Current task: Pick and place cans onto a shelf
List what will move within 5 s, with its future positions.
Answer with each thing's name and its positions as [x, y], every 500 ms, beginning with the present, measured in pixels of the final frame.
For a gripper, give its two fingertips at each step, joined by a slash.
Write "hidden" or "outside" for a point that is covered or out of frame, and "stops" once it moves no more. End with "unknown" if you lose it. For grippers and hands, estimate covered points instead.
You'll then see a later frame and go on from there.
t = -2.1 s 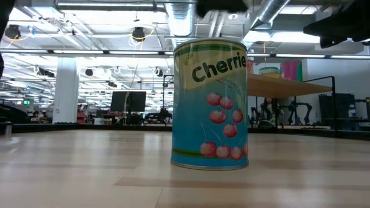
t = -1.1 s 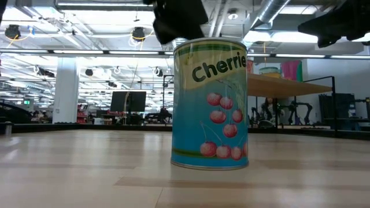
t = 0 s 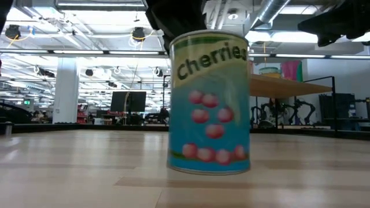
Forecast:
blue cherries can: [209, 102] [246, 7] [225, 14] [220, 28] [218, 42] [217, 53] stops
robot's left gripper: [211, 63]/[211, 62] outside outside [209, 13]/[209, 13] [212, 32]/[212, 32] [208, 37]/[208, 37] [211, 44]/[212, 43] [211, 38]/[212, 38] [222, 37]/[222, 37] stops
robot's right gripper: [301, 26]/[301, 26] [304, 23]/[304, 23] [308, 19]/[308, 19] stops

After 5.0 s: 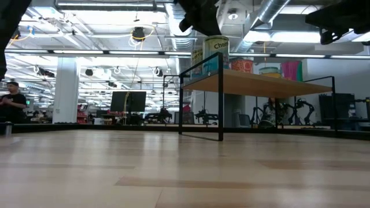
robot's left gripper: [221, 40]/[221, 40] [224, 24]/[224, 24] [185, 9]/[185, 9] [139, 22]/[139, 22] [116, 39]/[116, 39] [102, 50]/[102, 50] [101, 51]/[101, 51] [104, 61]/[104, 61] stops
robot's right gripper: [309, 18]/[309, 18] [309, 21]/[309, 22] [300, 18]/[300, 18] [289, 28]/[289, 28] [290, 38]/[290, 38] [290, 47]/[290, 47] [284, 60]/[284, 60] [283, 73]/[282, 74] stops

